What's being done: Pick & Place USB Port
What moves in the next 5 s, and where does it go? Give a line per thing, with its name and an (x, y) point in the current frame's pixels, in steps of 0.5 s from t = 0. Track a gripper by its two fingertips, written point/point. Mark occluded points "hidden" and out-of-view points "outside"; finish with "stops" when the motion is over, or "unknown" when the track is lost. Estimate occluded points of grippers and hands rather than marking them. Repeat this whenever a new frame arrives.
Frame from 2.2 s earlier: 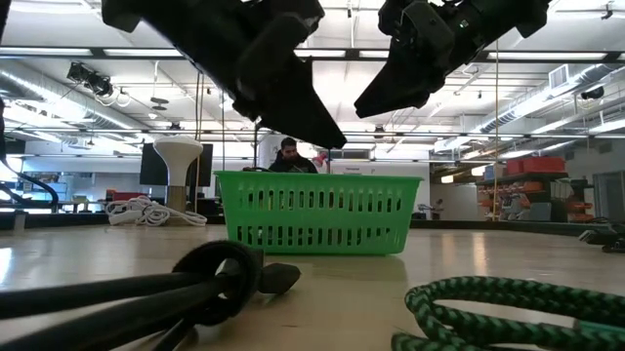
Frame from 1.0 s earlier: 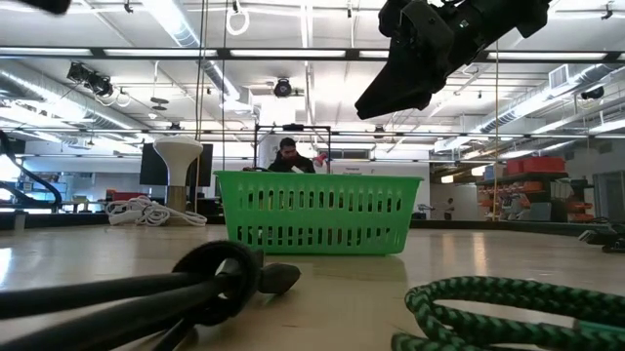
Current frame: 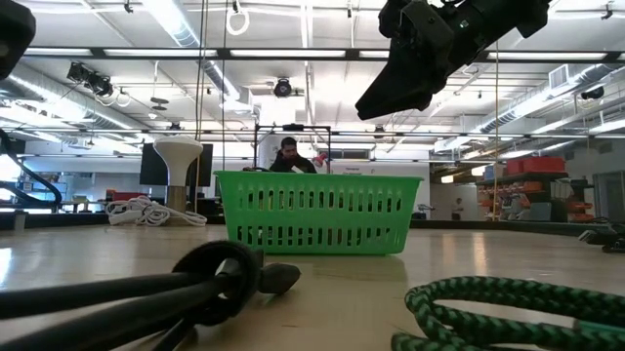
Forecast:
bundled black USB cable: hidden hidden hidden hidden (264, 58) (290, 79) (300, 111) (309, 149) (309, 209) stops
robot's left gripper: outside outside outside outside (182, 46)/(182, 47) (288, 96)/(288, 96) (277, 132)/(277, 132) (283, 170)/(284, 169) (297, 159)/(297, 158) (285, 94)/(273, 83) (290, 98)/(279, 89)
robot's right gripper: (357, 109)/(360, 117) (359, 112)/(362, 119) (359, 112)/(362, 119) (360, 113)/(362, 120) (360, 113)/(362, 120) (360, 113)/(362, 120) (359, 112)/(361, 119) (359, 112)/(361, 119) (359, 112)/(361, 119) (369, 94)/(366, 110) (499, 156)/(487, 171)

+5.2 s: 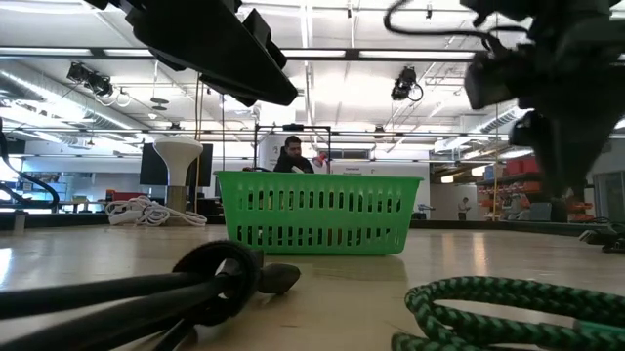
looped black USB cable: (607, 235) (607, 235) (607, 235) (604, 234) (583, 235) (556, 226) (517, 176) (478, 127) (414, 65) (360, 90) (335, 127)
robot's left gripper: (291, 99)/(281, 90) (296, 101)/(287, 94) (296, 102)/(287, 94) (296, 102)/(287, 95) (296, 104)/(287, 97) (295, 105)/(286, 98) (295, 105)/(286, 98) (306, 110)/(300, 105) (291, 40)/(290, 37) (263, 45)/(264, 45) (257, 53)/(257, 54)
robot's right gripper: (565, 189)/(553, 197) (605, 203)/(590, 201) outside/(620, 224) outside/(623, 248) (576, 234)/(561, 230) (563, 243)/(549, 242) (550, 250)/(549, 250) (450, 146)/(450, 147) (379, 59)/(378, 61) (318, 89)/(318, 90) (304, 124)/(304, 125)

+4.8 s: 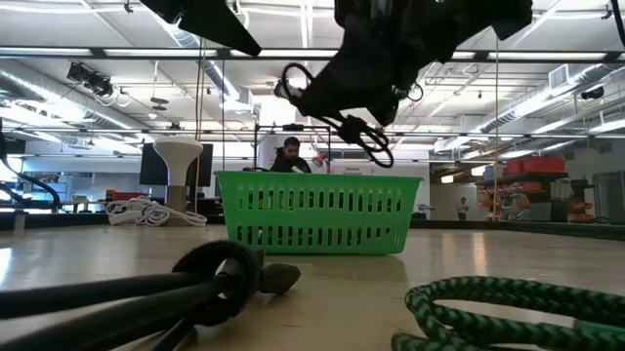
looped black USB cable: (335, 117) (335, 141) (330, 161) (325, 180) (322, 192) stops
thick black USB cable with strap: (146, 300) (146, 300) (146, 300) (146, 300) (146, 300) (146, 300) (146, 300) (145, 303) (159, 307) (164, 314) (171, 314)
robot's left gripper: (259, 51)/(259, 52) (256, 55)/(255, 56) (255, 56)/(255, 57) (226, 41)/(217, 31) (155, 110)/(117, 113) (152, 150)/(49, 160) (224, 162)/(50, 193) (169, 259)/outside (140, 203)/outside (7, 308)/outside (114, 290)/outside
robot's right gripper: (303, 106)/(303, 107) (301, 134)/(301, 135) (298, 130)/(302, 139) (300, 104)/(303, 112) (306, 101)/(308, 107) (309, 108)/(311, 113) (313, 116)/(315, 120) (313, 117)/(315, 122) (310, 113)/(313, 119) (302, 102)/(306, 108) (301, 100)/(305, 107)

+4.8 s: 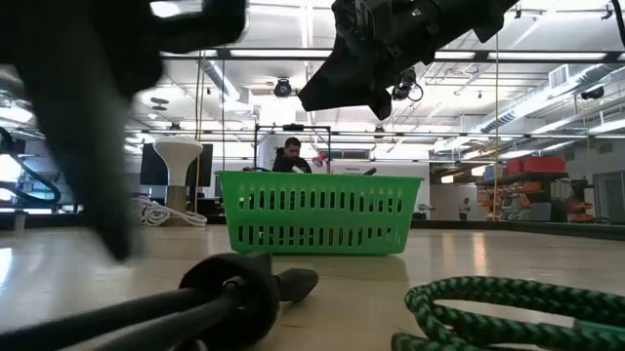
thick black USB cable with strap: (164, 314) (181, 314) (113, 270) (192, 103) (203, 17) (235, 5) (247, 5) hidden hidden hidden (352, 103)
robot's left gripper: (41, 260)/outside outside outside (222, 68)/(222, 68) outside outside outside outside outside outside outside
robot's right gripper: (301, 100)/(305, 107) (300, 98)/(304, 105) (302, 100)/(305, 107) (302, 101)/(305, 108) (296, 84)/(299, 92) outside outside outside outside (297, 46)/(297, 46) (337, 99)/(337, 99)

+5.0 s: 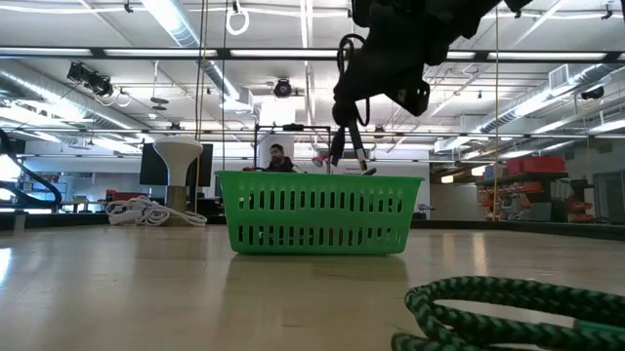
thick black USB cable with strap: (352, 103) (339, 102) (340, 105) (344, 127) (338, 153) (336, 158) stops
robot's right gripper: (337, 99)/(337, 99) (319, 110)/(319, 110) (333, 108)/(333, 108) (344, 128)/(344, 128) (336, 161)/(338, 165) (333, 153)/(336, 164) (381, 110)/(382, 122) (509, 82)/(497, 101) outside outside outside

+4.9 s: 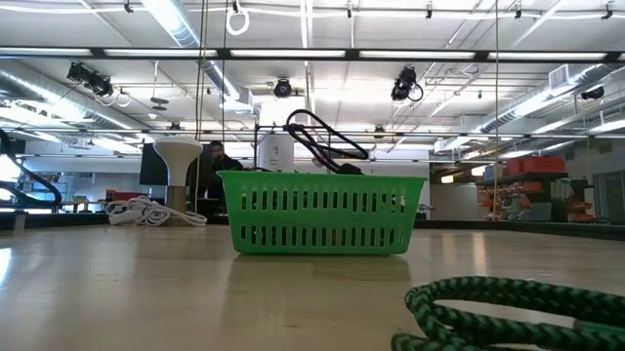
green plastic basket: (321, 213) (321, 213) (321, 213) (321, 213) (321, 213) (321, 213) (302, 213) (294, 214) stops
bundled black USB cable: (311, 209) (311, 209) (311, 209) (311, 209) (311, 209) (311, 209) (294, 209) (287, 210) stops
looped black USB cable: (325, 197) (325, 197) (325, 197) (325, 197) (325, 197) (325, 197) (307, 199) (300, 200) stops
thick black USB cable with strap: (336, 158) (336, 158) (336, 158) (336, 158) (336, 158) (336, 158) (318, 163) (306, 167) stops
thin black USB cable: hidden hidden hidden hidden (490, 141) (388, 127) (338, 143) (332, 145) (333, 154) (334, 165) (335, 168)
robot's right gripper: outside outside outside outside (566, 164)/(566, 164) (382, 129)/(382, 129) (359, 163)/(359, 163) (355, 169)/(355, 169) (347, 162)/(351, 171) (349, 161)/(353, 173) (371, 123)/(372, 139)

